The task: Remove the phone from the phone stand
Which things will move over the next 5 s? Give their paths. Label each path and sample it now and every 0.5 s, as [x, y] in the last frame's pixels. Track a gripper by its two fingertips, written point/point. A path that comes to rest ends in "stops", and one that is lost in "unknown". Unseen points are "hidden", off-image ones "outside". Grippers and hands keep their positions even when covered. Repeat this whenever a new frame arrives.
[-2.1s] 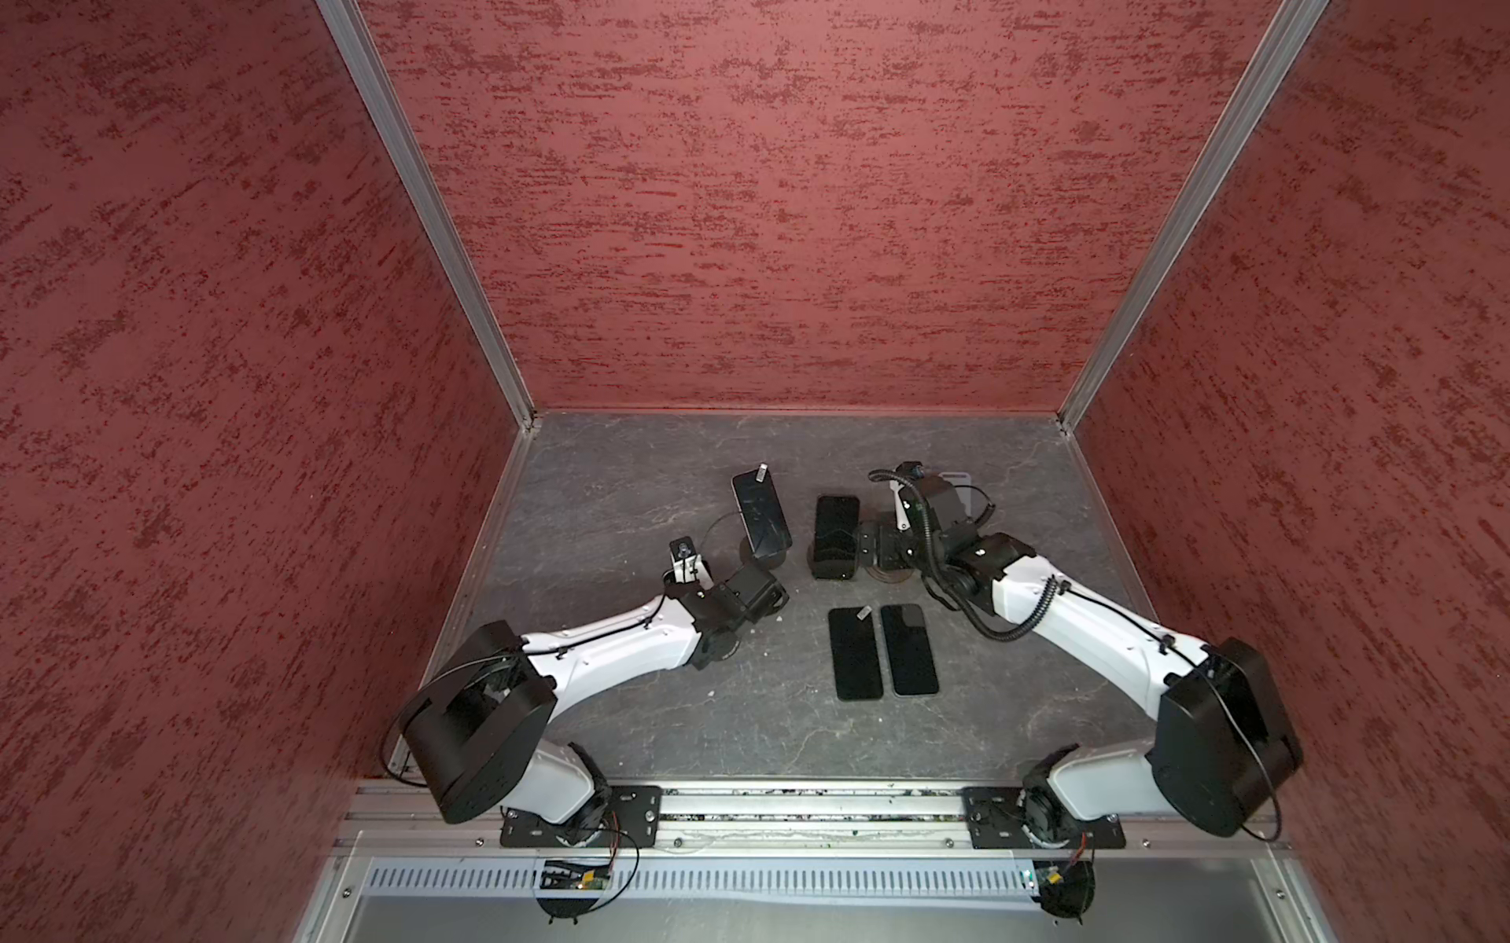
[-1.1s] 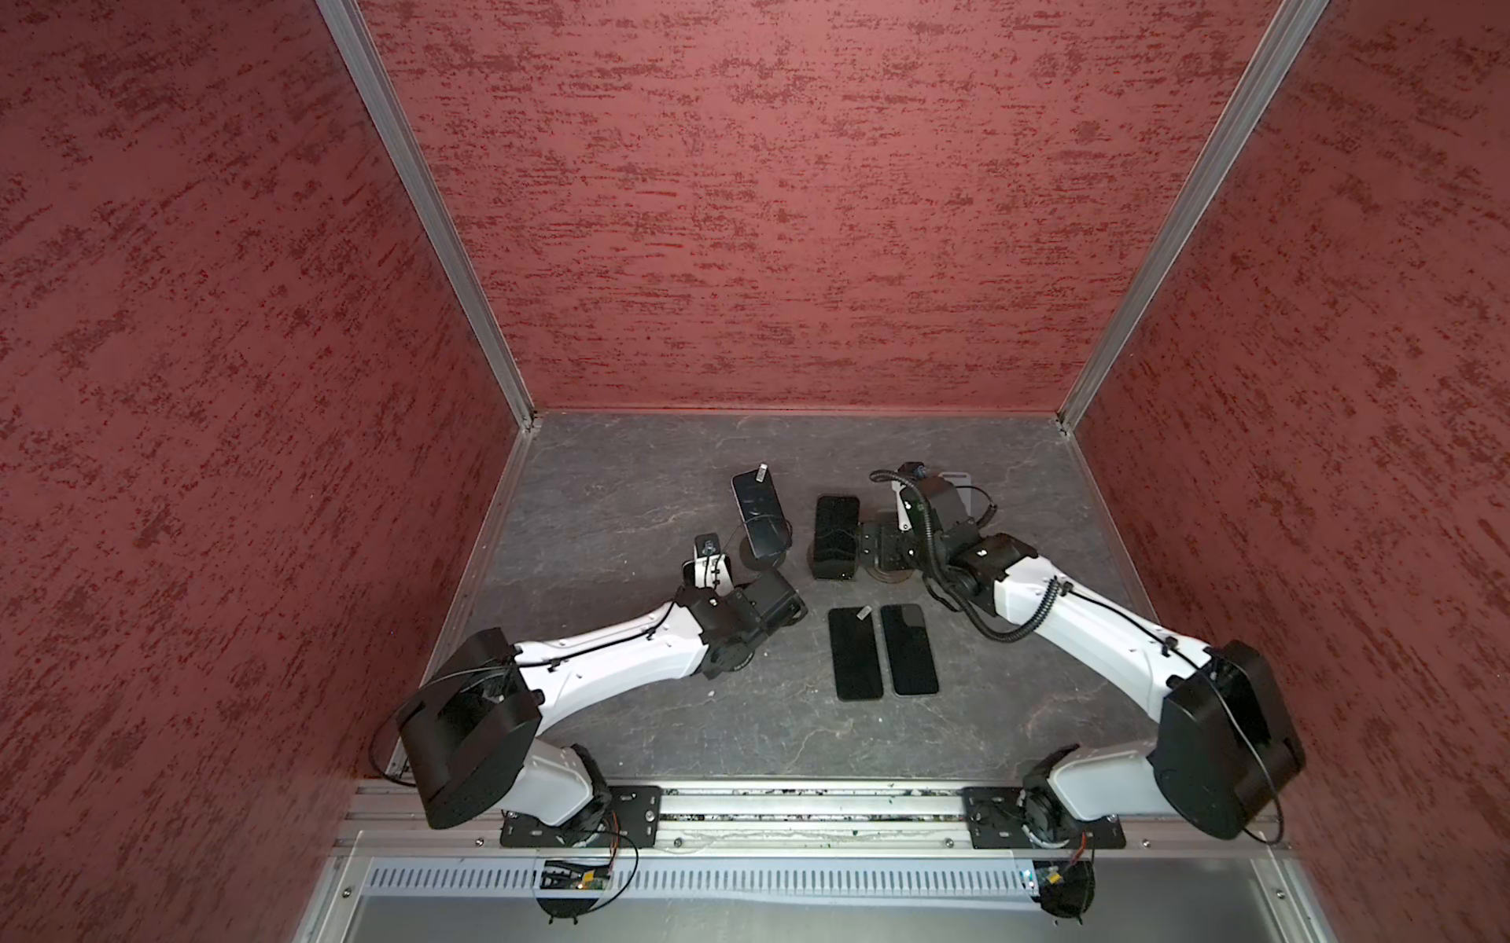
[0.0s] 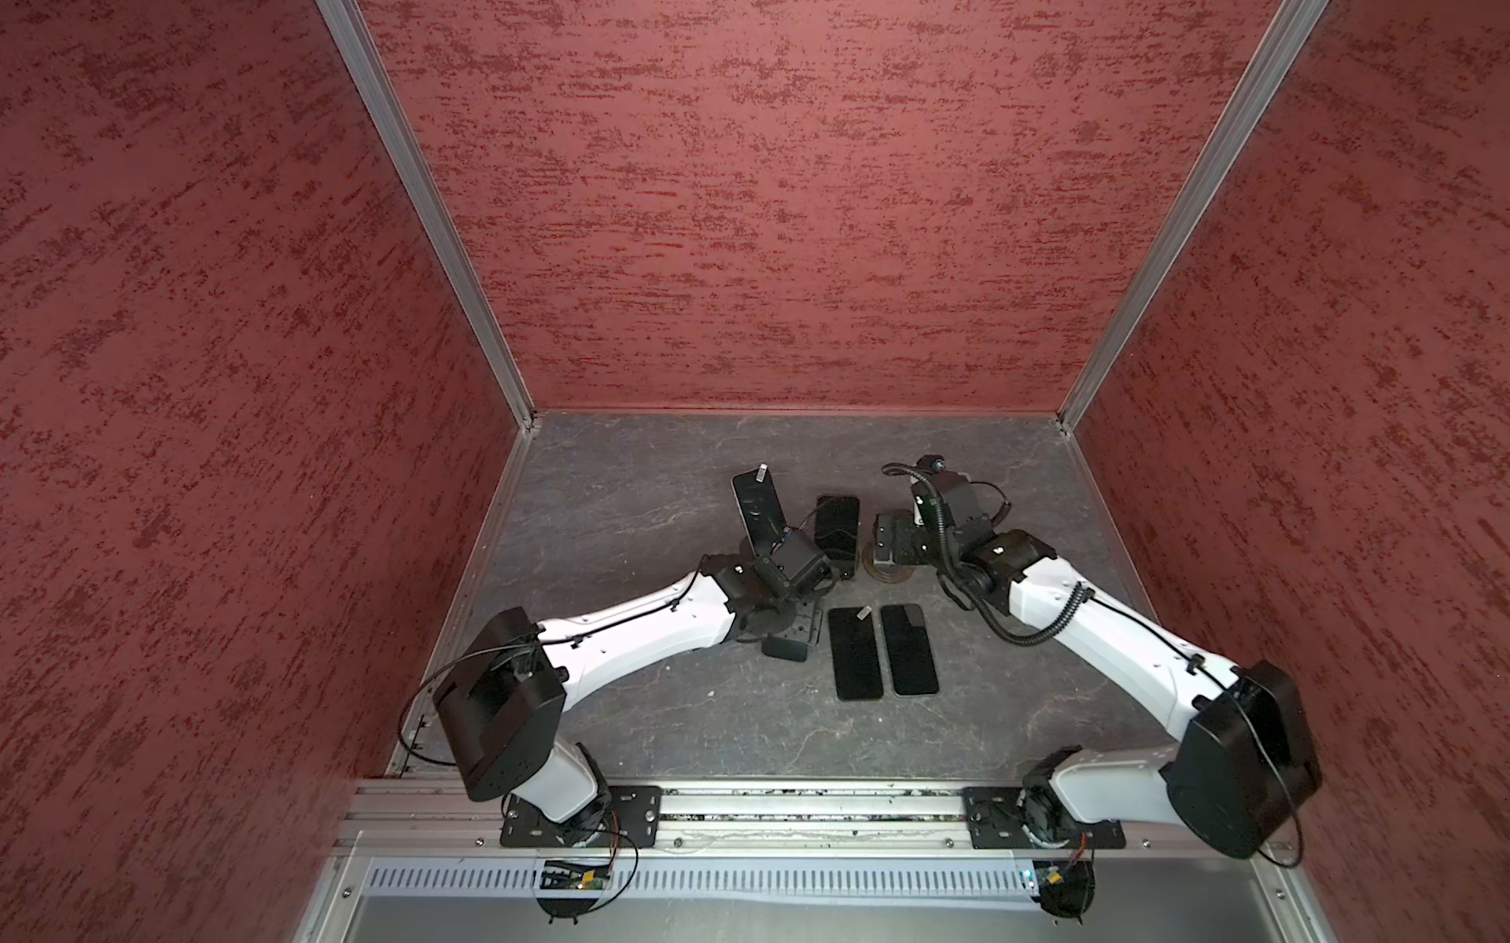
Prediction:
robot's left gripper: [769, 611]/[814, 620] [776, 631]/[819, 639] [780, 642]/[823, 647] [781, 648]/[825, 652] [781, 650]/[824, 654] [781, 651]/[824, 654] [781, 651]/[824, 655] [780, 651]/[826, 655] [780, 651]/[827, 655] [777, 646]/[825, 652] [778, 617]/[828, 625]

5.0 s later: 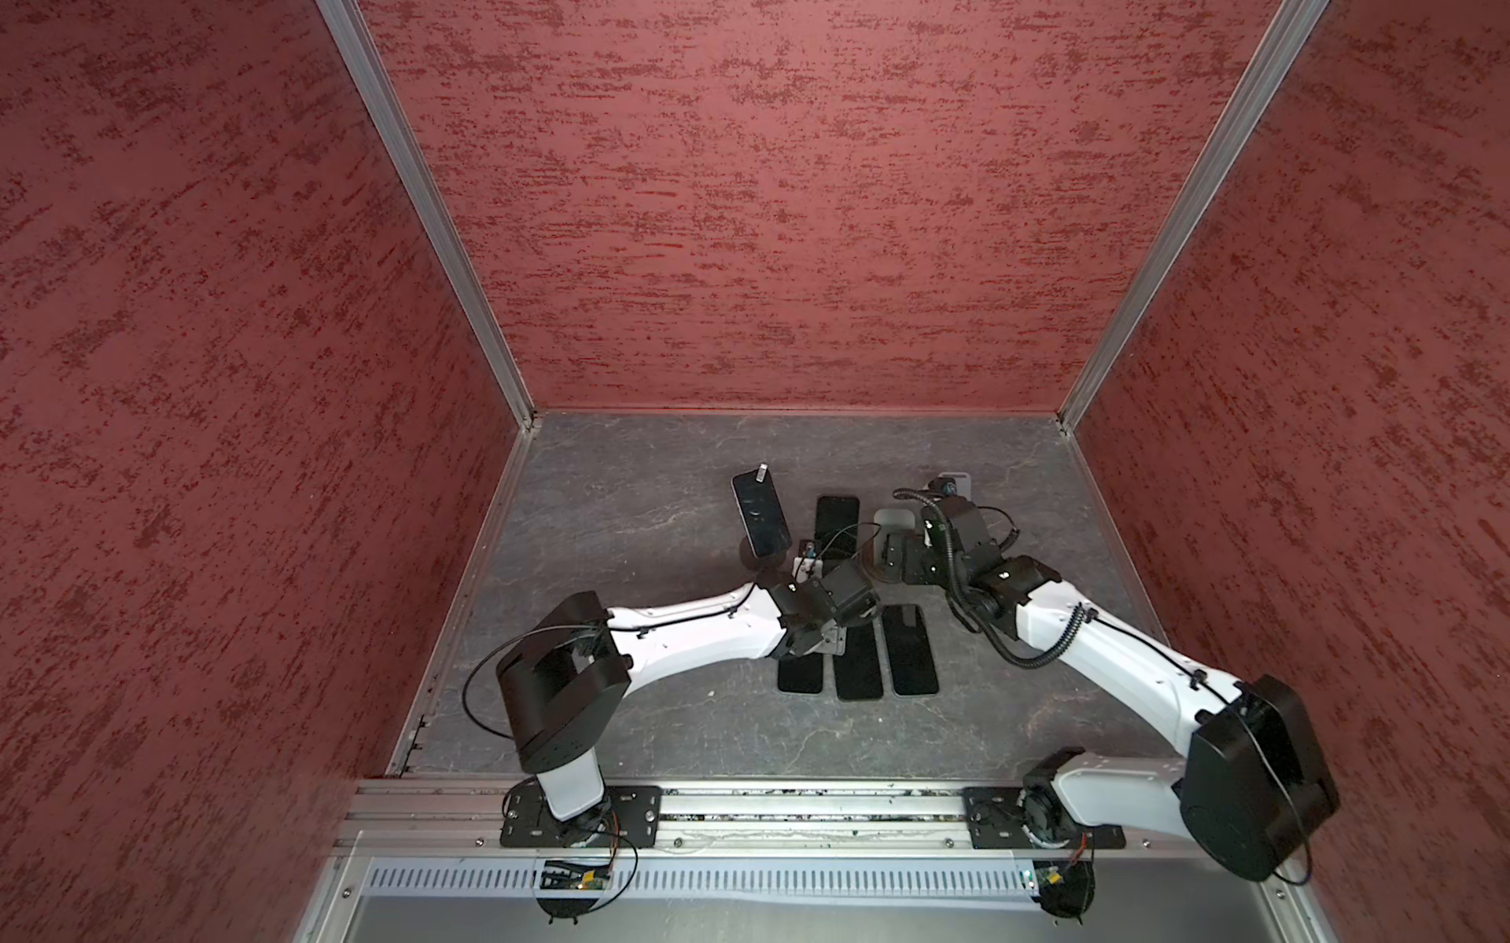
robot's left gripper: [778, 617]/[827, 625] [715, 612]/[770, 602] [684, 620]/[743, 600] [674, 624]/[730, 602] [677, 621]/[727, 605] [683, 621]/[721, 610] [679, 615]/[714, 606] [662, 578]/[697, 568] [675, 541]/[708, 533] [684, 545]/[717, 538] [679, 548]/[723, 539]

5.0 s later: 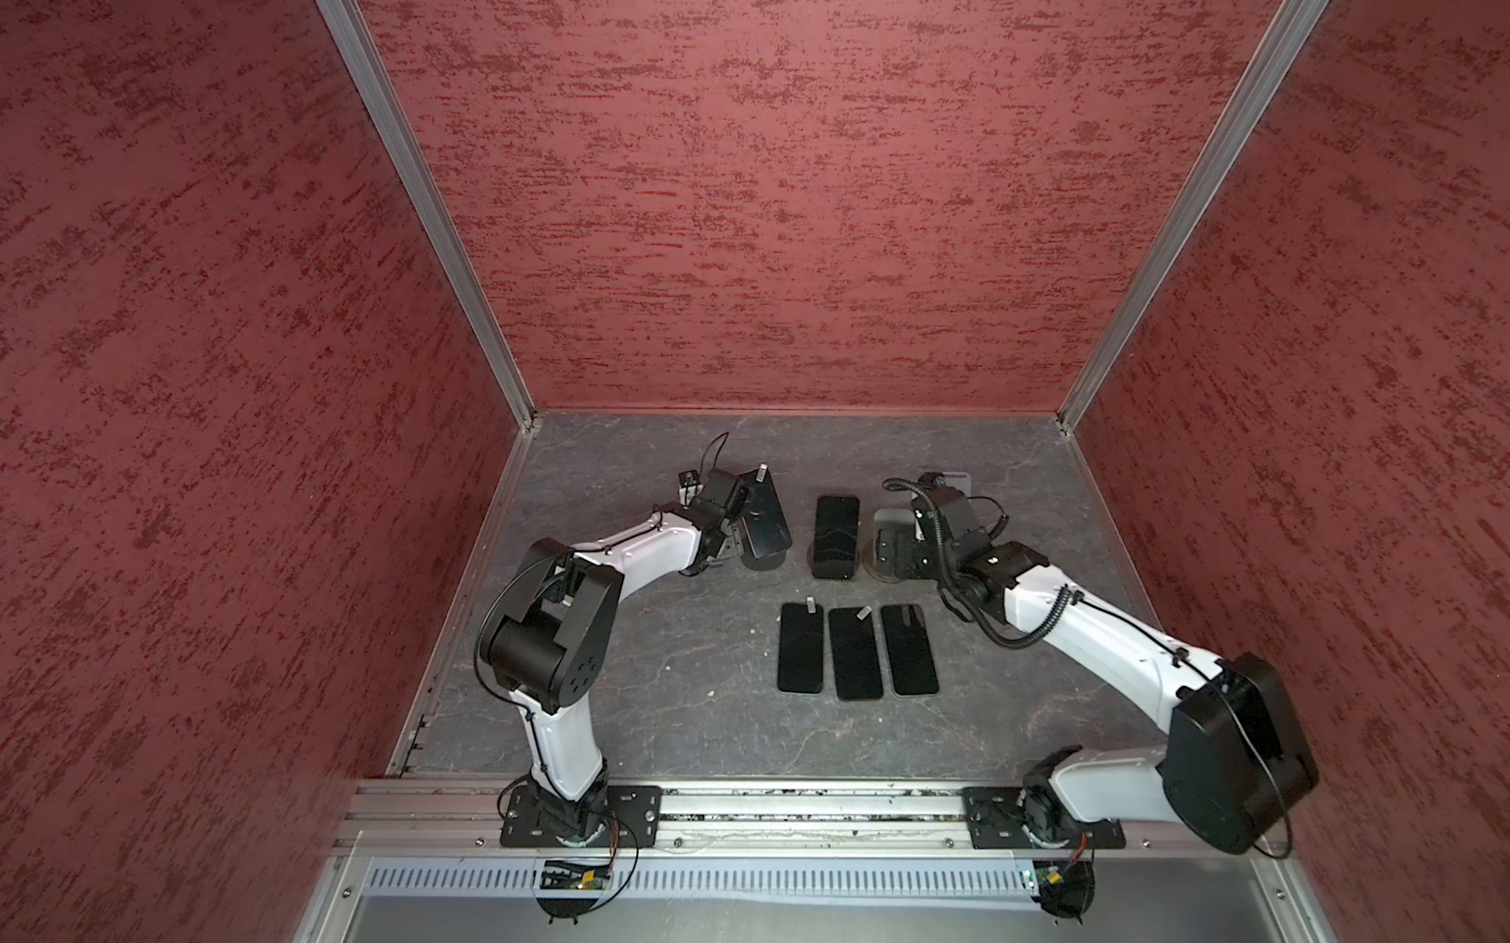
robot's left gripper: [679, 548]/[723, 539] [676, 540]/[727, 530] [681, 543]/[735, 536] [690, 576]/[744, 574] [678, 588]/[732, 586] [664, 598]/[719, 595] [654, 602]/[710, 598] [651, 604]/[706, 599] [649, 609]/[704, 603] stops
robot's right gripper: [879, 544]/[934, 544] [876, 544]/[931, 545] [869, 542]/[923, 543] [852, 534]/[905, 535] [816, 527]/[868, 525] [808, 526]/[861, 525] [810, 519]/[864, 520] [815, 520]/[858, 523] [817, 519]/[857, 522] stops

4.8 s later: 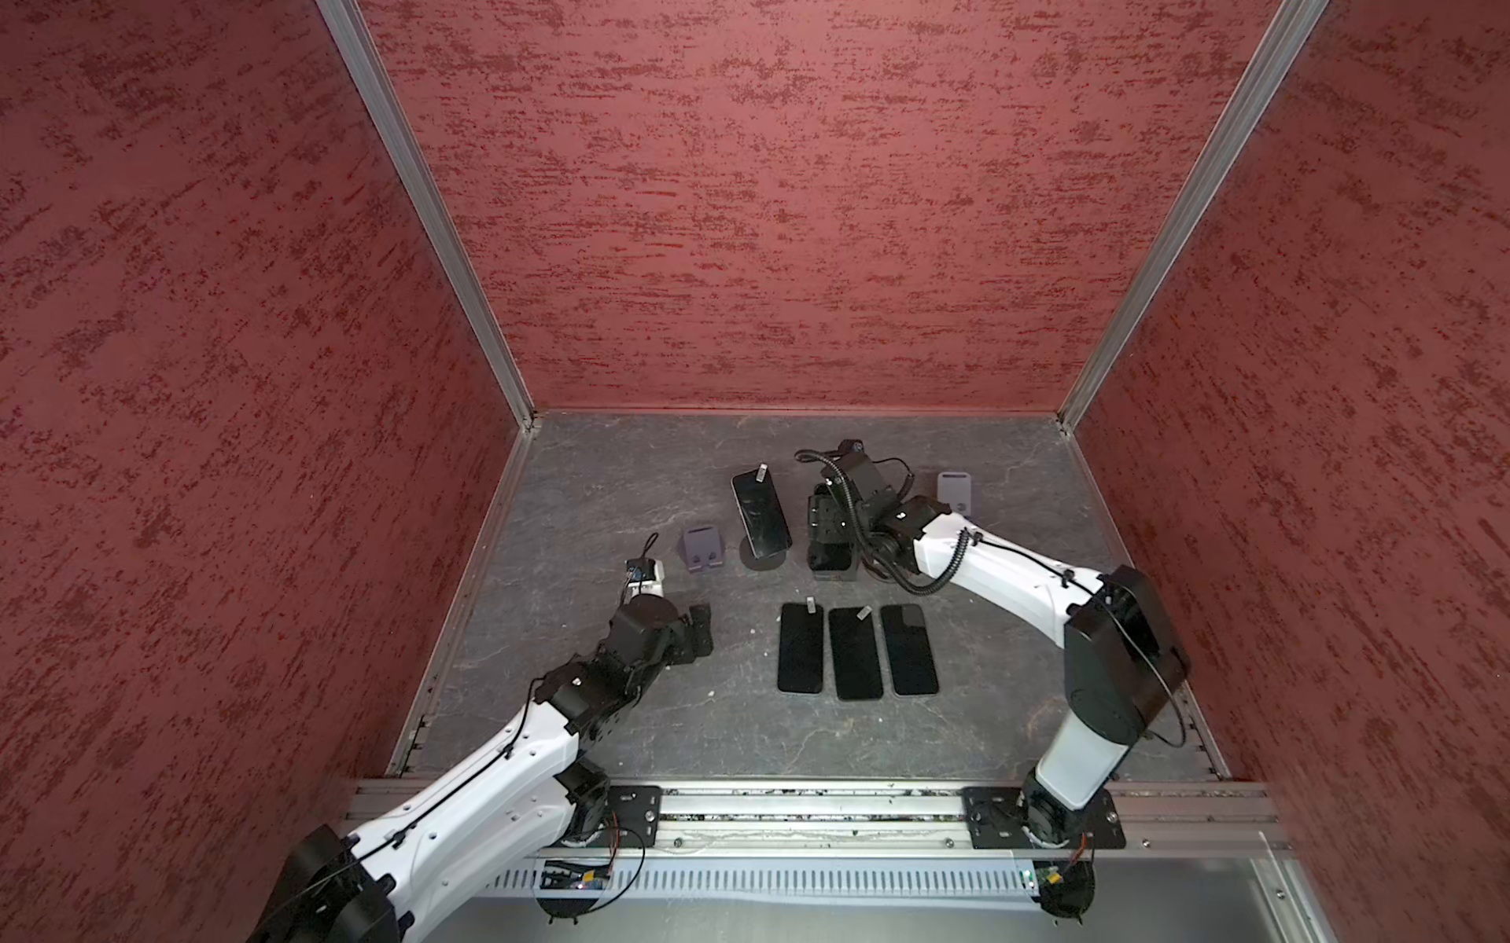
glossy black phone: [830, 528] [849, 545] [894, 582] [936, 598] [959, 611] stops
robot's left gripper: [654, 615]/[709, 610] [665, 612]/[719, 608] [677, 609]/[729, 607] [687, 602]/[739, 600] stops
robot's right gripper: [812, 511]/[852, 511] [829, 528]/[870, 525] [870, 562]/[913, 559] [921, 578]/[965, 581] [940, 591]/[984, 592] [935, 598]/[977, 598] [932, 600]/[973, 600] [930, 599]/[972, 600] [926, 598]/[971, 598] [926, 598]/[972, 598] [929, 556]/[981, 561]

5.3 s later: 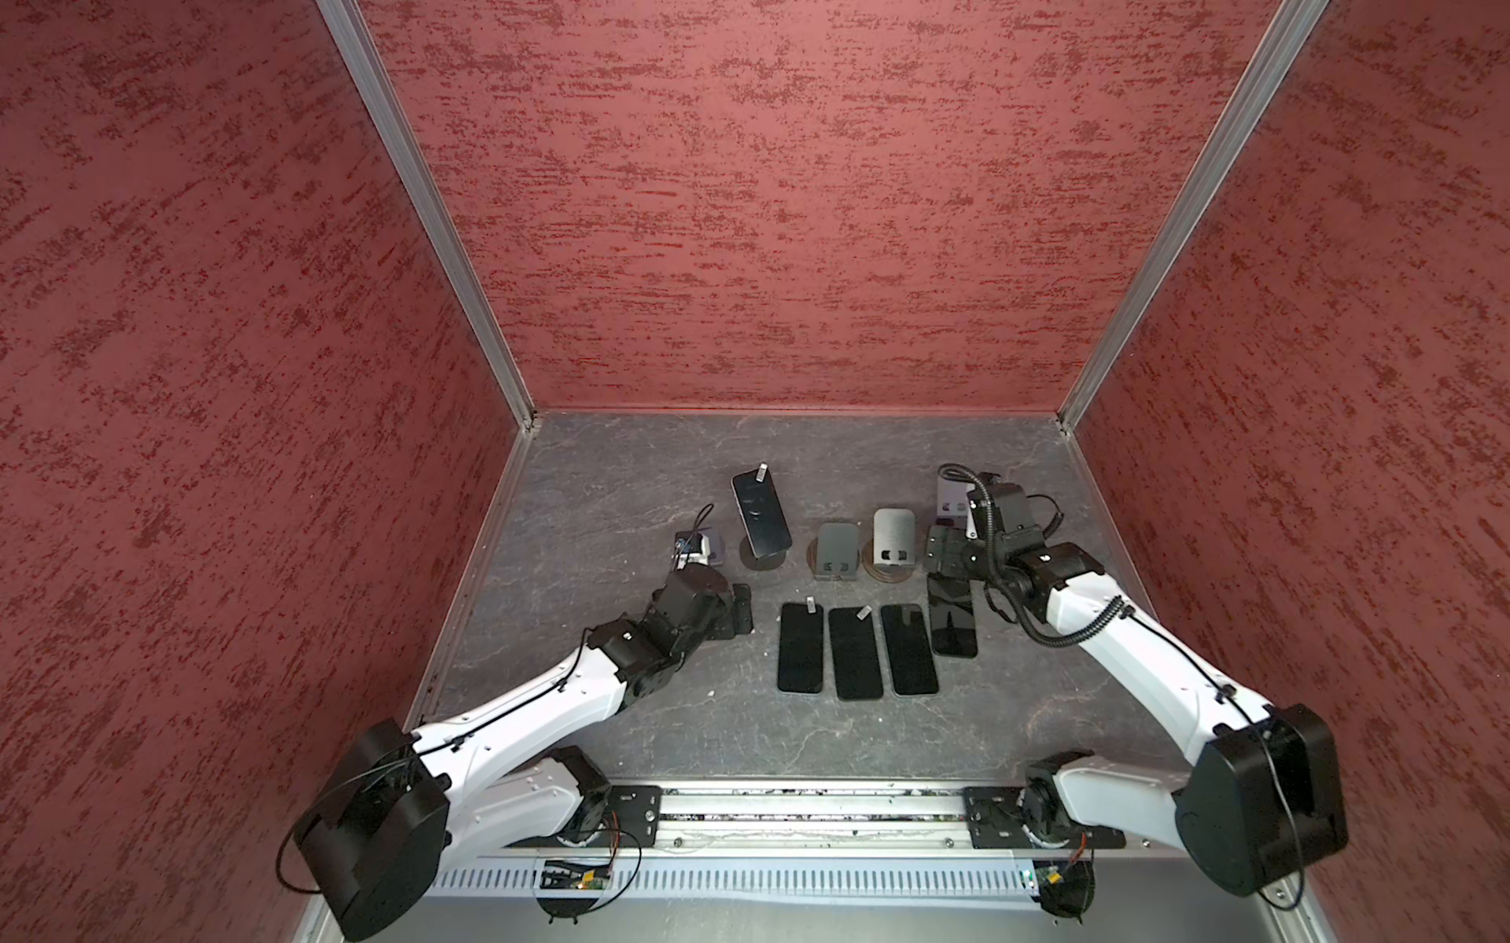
dark blue-black phone: [762, 512] [762, 512] [762, 512] [762, 512] [762, 512] [762, 512] [762, 512] [765, 509] [772, 501] [768, 525] [757, 570]
robot's left gripper: [694, 594]/[749, 592] [708, 572]/[767, 569] [727, 539]/[786, 532] [737, 522]/[793, 511] [731, 521]/[783, 510] [735, 522]/[784, 511] [740, 523]/[779, 515] [743, 522]/[782, 518] [749, 503]/[791, 503] [748, 523]/[791, 528] [732, 576]/[777, 581]

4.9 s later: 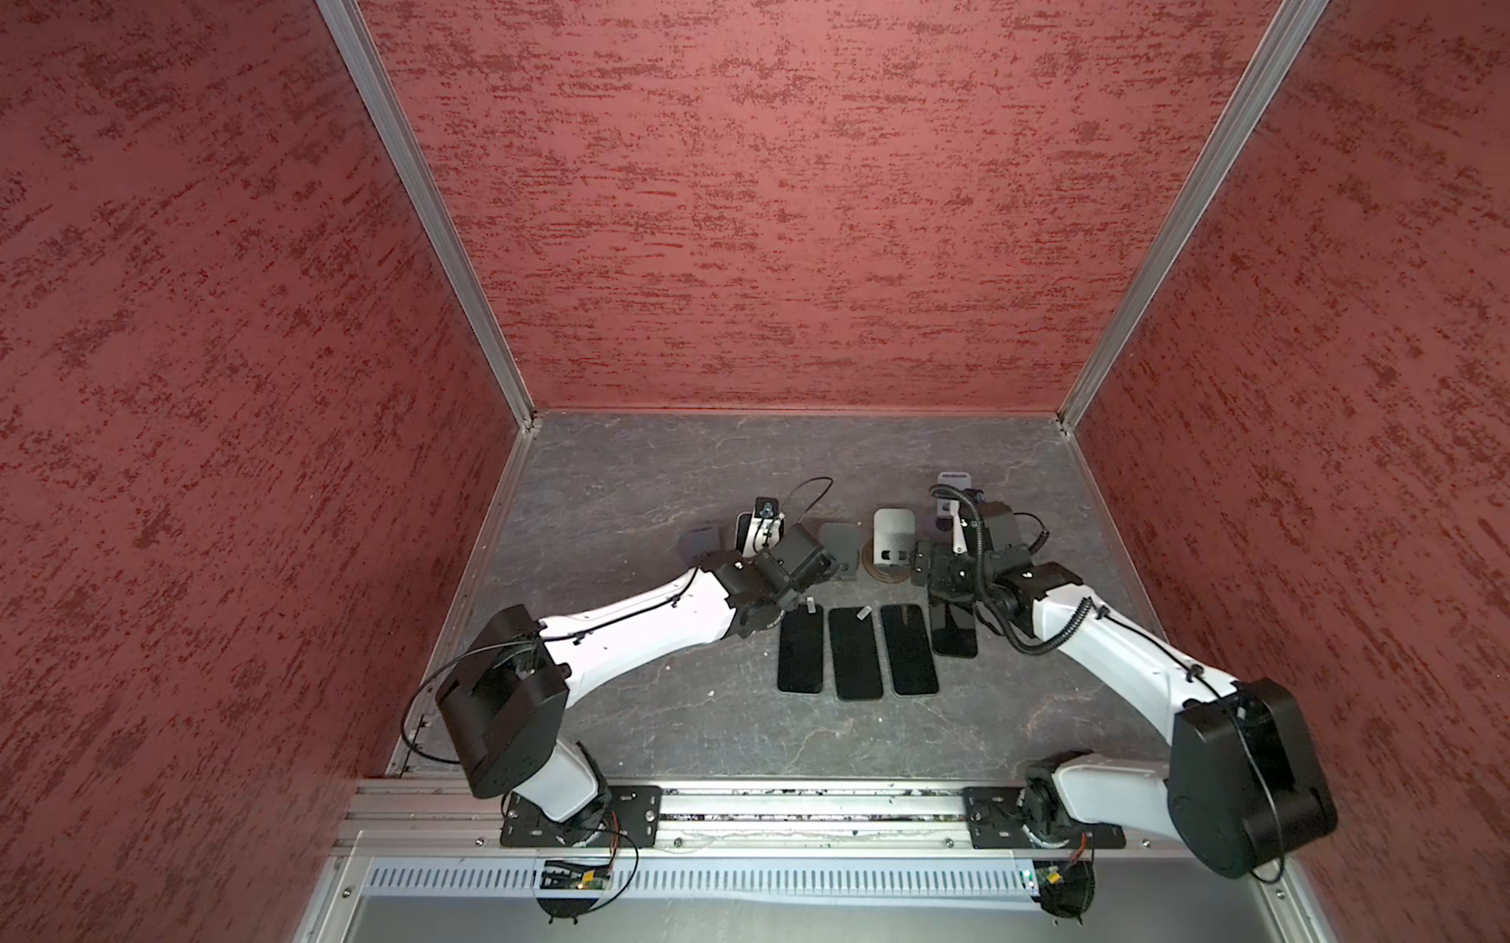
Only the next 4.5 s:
dark blue-black phone: [760, 559] [750, 608] [748, 641] stops
robot's left gripper: [734, 566]/[780, 571] [721, 614]/[767, 619] [722, 641]/[766, 648] [724, 644]/[767, 649] [732, 638]/[775, 643] [732, 638]/[775, 643] [731, 638]/[775, 644] [730, 639]/[775, 645] [729, 639]/[775, 643] [718, 612]/[767, 616]

